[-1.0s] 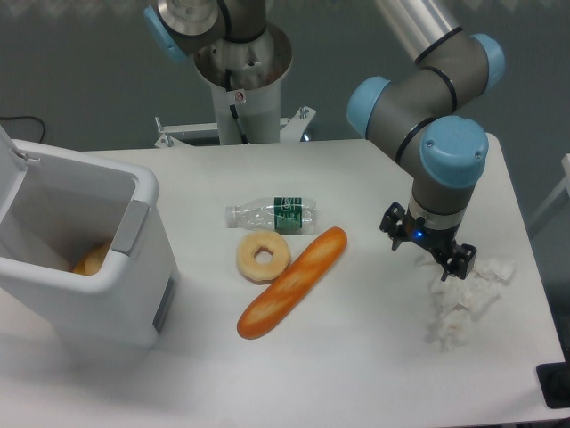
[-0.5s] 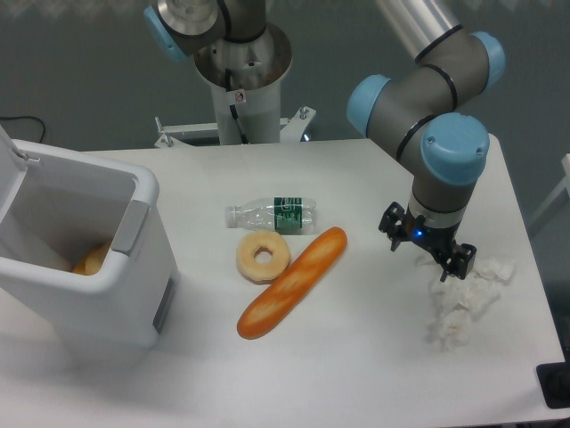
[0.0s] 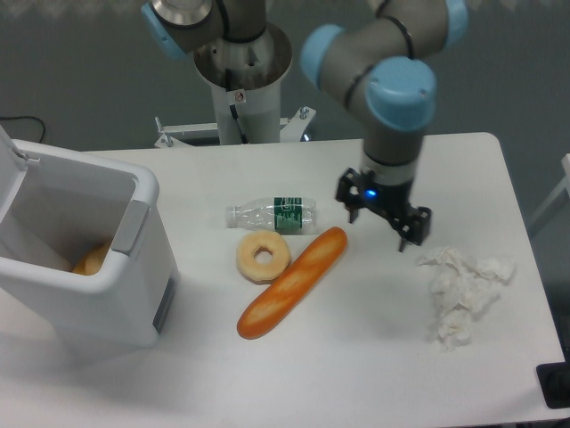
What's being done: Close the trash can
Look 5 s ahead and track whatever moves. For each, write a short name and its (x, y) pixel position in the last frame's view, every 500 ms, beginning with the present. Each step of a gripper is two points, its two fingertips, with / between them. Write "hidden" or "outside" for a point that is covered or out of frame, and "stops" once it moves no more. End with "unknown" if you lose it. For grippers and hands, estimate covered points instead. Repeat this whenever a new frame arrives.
gripper: (406, 247)/(361, 220) (323, 229)/(276, 205) (243, 176)/(191, 158) (140, 146)/(88, 122) (64, 115)/(12, 81) (32, 114)/outside (6, 113)/outside outside (10, 138)/outside (44, 146)/outside (86, 176)/(18, 150)

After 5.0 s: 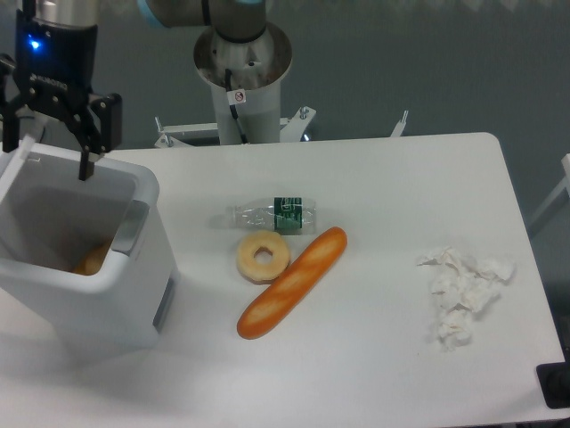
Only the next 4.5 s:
white trash can lid: (5, 174) (21, 191) (35, 199) (44, 205) (49, 208) (51, 210) stops
gripper: (86, 176)/(18, 150) (113, 203)/(46, 180) (136, 217)/(70, 197) (157, 225)/(92, 206) (164, 230)/(100, 211) (169, 240)/(106, 221) (174, 244)/(111, 226) (173, 242)/(110, 224) (267, 242)/(201, 229) (417, 249)/(358, 239)

